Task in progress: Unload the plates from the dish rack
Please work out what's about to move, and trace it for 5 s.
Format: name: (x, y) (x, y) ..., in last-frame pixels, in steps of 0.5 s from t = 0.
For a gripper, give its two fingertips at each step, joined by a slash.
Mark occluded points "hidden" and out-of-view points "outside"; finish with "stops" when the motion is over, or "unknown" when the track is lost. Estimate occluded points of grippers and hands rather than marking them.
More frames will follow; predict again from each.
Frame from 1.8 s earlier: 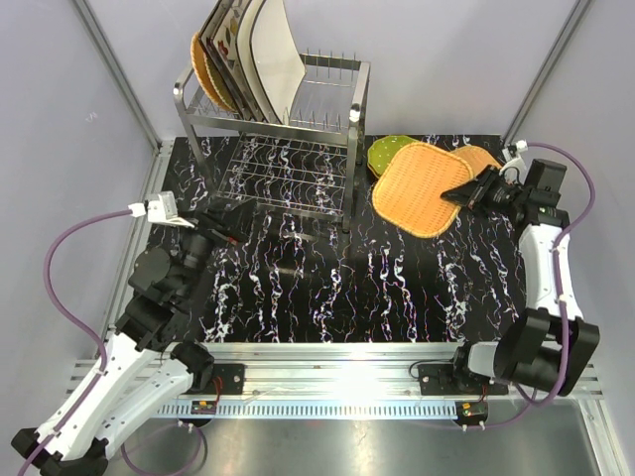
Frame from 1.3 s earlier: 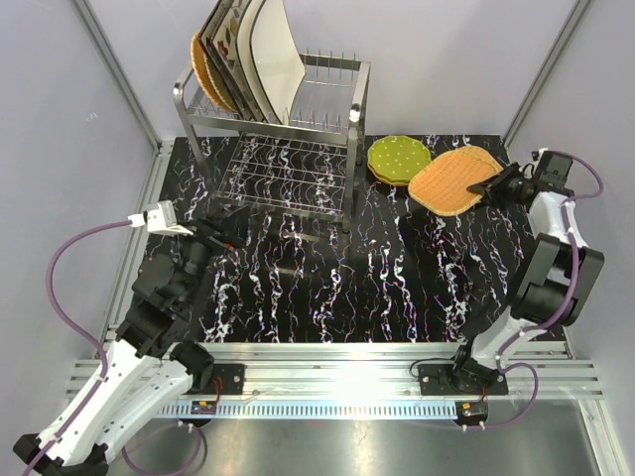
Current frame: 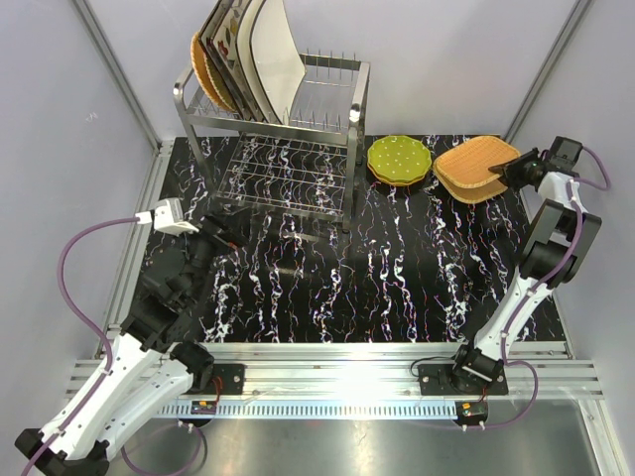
robot's left gripper: (220, 216)/(249, 208) (222, 216)/(251, 208) (222, 216)/(252, 208) (222, 218)/(251, 210) (219, 220)/(248, 212) (220, 221)/(249, 214) (222, 223)/(252, 215) (224, 216)/(255, 208) (219, 141)/(257, 132) (253, 95)/(282, 83) (258, 94)/(279, 82)
robot's right gripper: (491, 170)/(492, 173) (490, 171)/(492, 177) (487, 164)/(496, 186) (487, 173)/(500, 195) (489, 175)/(505, 196) (488, 178)/(504, 198) (473, 177)/(489, 195) (471, 165)/(489, 183) (456, 166)/(478, 171) (437, 177)/(459, 177) (436, 178)/(457, 178)

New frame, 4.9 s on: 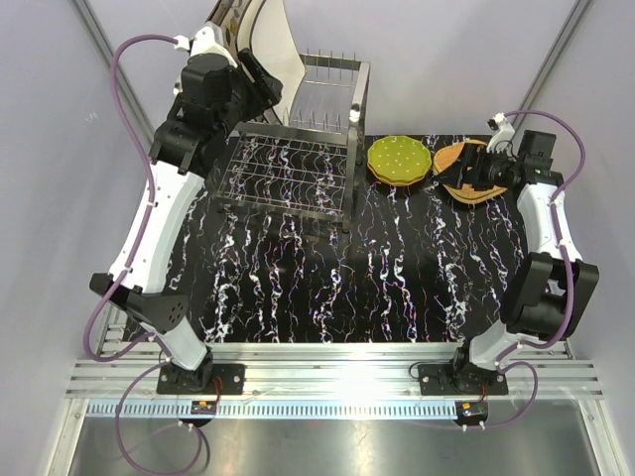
robot's left gripper: (257, 95)/(279, 83) (263, 90)/(281, 82) (265, 79)/(280, 76) (262, 68)/(278, 65) (261, 66)/(275, 64) (267, 88)/(289, 86) (263, 88)/(281, 85) (264, 79)/(269, 78) (264, 74)/(272, 74) (259, 63)/(270, 63) (258, 59)/(261, 59)

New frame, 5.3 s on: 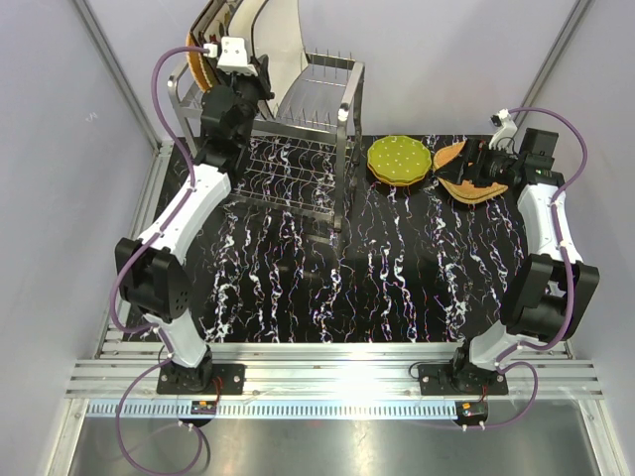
white square plate: (278, 48) (279, 44) (278, 36) (276, 30) (276, 30) (276, 30) (275, 28) (279, 26) (283, 25) (287, 25) (291, 45)
robot's left gripper: (260, 54)/(263, 54) (262, 45)/(266, 45) (261, 32)/(264, 33) (259, 25)/(262, 25) (259, 24)/(262, 25) (258, 24)/(262, 25) (257, 22)/(260, 22) (259, 14)/(263, 15) (257, 8)/(261, 8) outside (241, 15)/(243, 15)
robot's right gripper: (436, 173)/(456, 174) (436, 173)/(456, 174) (436, 173)/(456, 174) (436, 172)/(456, 174) (436, 172)/(456, 174) (436, 172)/(456, 174) (436, 172)/(456, 174) (436, 172)/(455, 174) (435, 173)/(454, 174) (434, 170)/(452, 170) (428, 154)/(441, 146)

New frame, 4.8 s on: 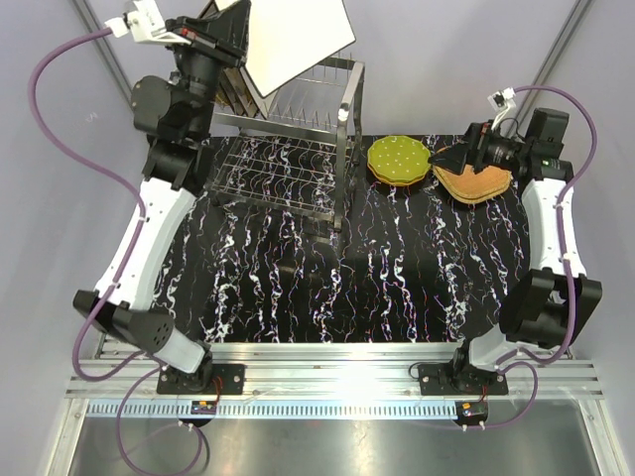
white square plate: (288, 29) (297, 77) (305, 144) (313, 197) (317, 212) (339, 209) (369, 225) (395, 243) (392, 233) (389, 224) (387, 221)
robot's left gripper: outside (256, 70)/(258, 70) (272, 151)/(273, 151) (278, 184)/(279, 184) (284, 199)/(284, 199) (276, 195)/(276, 196) (251, 194)/(263, 195) (212, 205)/(241, 206) (208, 217)/(238, 216) stops
robot's right gripper: (429, 159)/(444, 154) (428, 144)/(431, 134) (386, 193)/(385, 171) (359, 204)/(361, 192) (340, 206)/(341, 204) (352, 204)/(352, 203) (397, 219)/(399, 220) (414, 237)/(417, 238) (413, 226)/(416, 227) (408, 215)/(411, 217) (401, 213)/(403, 215)

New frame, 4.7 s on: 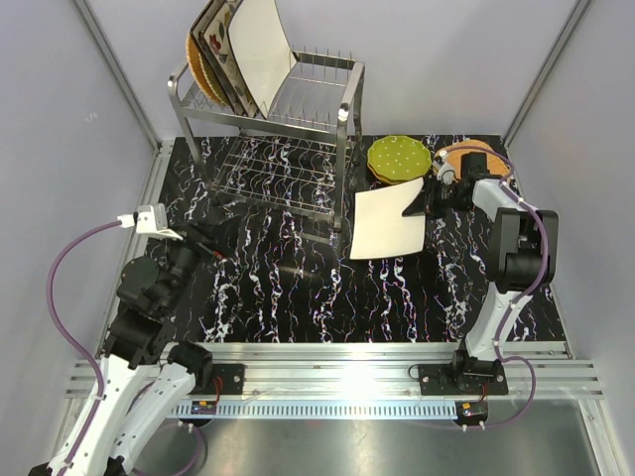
robot's left gripper: (208, 218)/(239, 215) (208, 218)/(238, 215) (208, 218)/(238, 215) (207, 218)/(238, 214) (208, 217)/(238, 214) (203, 210)/(234, 205) (204, 147)/(240, 138) (227, 99)/(251, 85) (241, 83)/(259, 68) (242, 80)/(261, 69) (240, 67)/(263, 62)
robot's right gripper: (403, 214)/(406, 216) (400, 213)/(402, 215) (396, 215)/(406, 220) (399, 218)/(415, 224) (405, 224)/(424, 227) (409, 224)/(429, 225) (414, 207)/(434, 204) (410, 204)/(428, 200) stops

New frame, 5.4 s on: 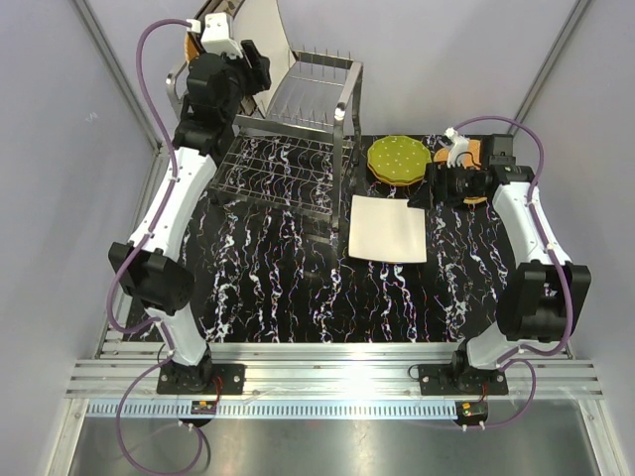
white square plate: (262, 52) (263, 50) (263, 49) (264, 47) (260, 42) (257, 33) (254, 25) (242, 23) (246, 62) (278, 145) (300, 192)
robot's left gripper: (243, 62)/(264, 59) (247, 65)/(255, 64) (249, 64)/(252, 63) (249, 60)/(252, 60) (244, 52)/(248, 52) (243, 45)/(247, 45) (240, 33)/(244, 34) (225, 27)/(229, 26) (225, 79)/(228, 79) (259, 165)/(260, 166) (277, 205)/(278, 207)
robot's right gripper: (408, 204)/(426, 200) (407, 202)/(424, 198) (408, 202)/(425, 198) (408, 201)/(425, 198) (407, 201)/(425, 198) (407, 201)/(424, 198) (407, 200)/(424, 196) (409, 189)/(424, 180) (405, 188)/(418, 163) (390, 212)/(391, 181) (375, 227)/(373, 202)

